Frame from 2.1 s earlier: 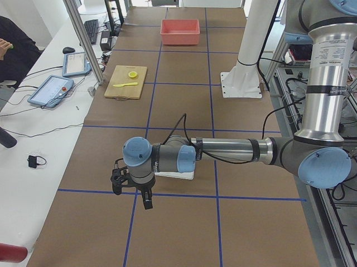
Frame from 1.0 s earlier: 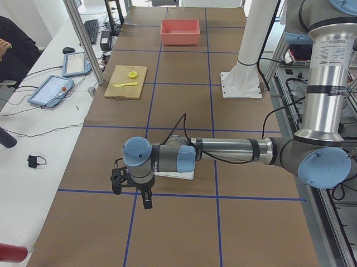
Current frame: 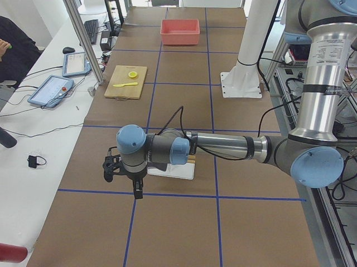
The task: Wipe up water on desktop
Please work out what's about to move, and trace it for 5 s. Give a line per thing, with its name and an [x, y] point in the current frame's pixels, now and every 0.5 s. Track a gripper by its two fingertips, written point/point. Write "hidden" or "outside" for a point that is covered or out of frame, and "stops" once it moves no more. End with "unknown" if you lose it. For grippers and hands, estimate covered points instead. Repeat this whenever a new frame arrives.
robot's left gripper: [136, 193]/[137, 172] [130, 185]/[134, 166] [132, 182]/[136, 163] [138, 169]/[140, 150] [148, 163]/[150, 146] [150, 163]/[153, 148] [152, 164]/[153, 154] [154, 160]/[155, 154] [155, 159]/[157, 150] [154, 158]/[155, 151] [153, 158]/[153, 153]
robot's right gripper: [174, 0]/outside outside [170, 2]/outside [170, 3]/outside [170, 3]/outside [169, 3]/outside stops

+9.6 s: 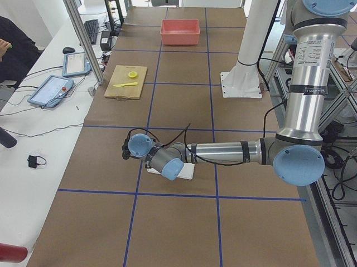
dark grey cloth: [156, 160] [156, 160] [156, 158] [155, 156] [154, 154] hidden hidden [141, 86] [144, 71] [149, 58] [154, 49]
robot's left gripper: [152, 158]/[153, 153] [153, 157]/[153, 153] [153, 155]/[153, 155] [152, 152]/[152, 151] [148, 143]/[148, 143] [135, 115]/[135, 115] [129, 90]/[129, 90] [135, 75]/[135, 75] [140, 59]/[140, 59] [147, 47]/[147, 46] [151, 34]/[151, 34]
robot's right gripper: [167, 4]/outside [167, 4]/outside [167, 4]/outside [167, 4]/outside [166, 3]/outside [165, 4]/[166, 1] [162, 7]/[162, 5] [166, 19]/[164, 16] [169, 27]/[165, 25] [170, 29]/[164, 27] [175, 38]/[167, 35]

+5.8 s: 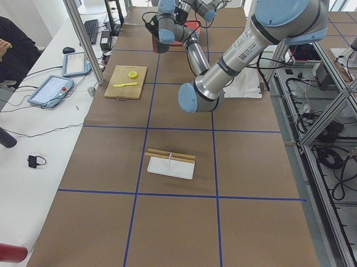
dark grey cloth: [161, 44] [163, 45] [166, 46] hidden hidden hidden hidden [170, 46] [172, 52] [175, 58] [179, 62]
robot's left gripper: [160, 32]/[159, 32] [162, 32]/[162, 32] [163, 33]/[163, 32] [163, 34]/[162, 34] [164, 44]/[158, 34] [153, 54]/[145, 41] [144, 66]/[136, 52] [142, 72]/[135, 58] [142, 77]/[135, 62] [140, 80]/[133, 65] [137, 81]/[130, 66]
robot's right gripper: [176, 41]/[168, 38] [174, 41]/[167, 38] [170, 41]/[169, 40] [170, 41]/[169, 40] [169, 40]/[168, 39] [165, 33]/[165, 32] [169, 34]/[169, 33] [172, 45]/[172, 44] [173, 52]/[172, 51] [176, 58]/[176, 57] [181, 63]/[180, 62]

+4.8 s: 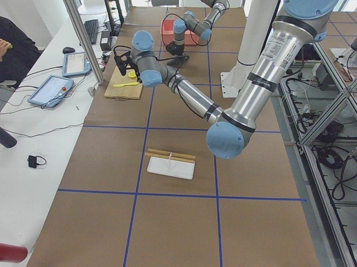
dark grey cloth: [177, 61] [182, 64] [186, 67] [187, 68] [183, 67] [178, 65] [174, 57] [169, 49] [168, 35] [167, 21] [168, 20]
robot's right gripper: [179, 61]/[179, 61] [183, 66]/[183, 66] [186, 69]/[186, 68] [187, 66]/[187, 66] [185, 67]/[184, 67] [178, 63]/[177, 63] [174, 58]/[174, 58] [168, 47]/[168, 47] [163, 33]/[163, 33] [166, 15]/[166, 15] [174, 14]/[174, 14]

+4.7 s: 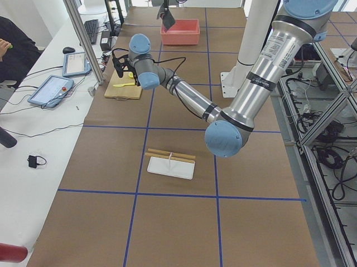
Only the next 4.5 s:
dark grey cloth: [166, 17] [169, 22] [172, 28] [175, 33] stops
robot's left gripper: [135, 83]/[130, 68] [136, 84]/[130, 68] [137, 85]/[131, 69] [134, 85]/[129, 69] [120, 96]/[119, 79] [117, 137]/[120, 119] [131, 182]/[135, 162] [147, 199]/[149, 178] [155, 195]/[156, 174] [159, 198]/[159, 178]
robot's right gripper: [169, 13]/[169, 13] [175, 14]/[175, 14] [177, 9]/[177, 10] [175, 3]/[173, 3] [173, 6]/[172, 4] [173, 4]/outside [177, 2]/outside [176, 4]/outside [178, 7]/[178, 3] [177, 5]/[177, 1]

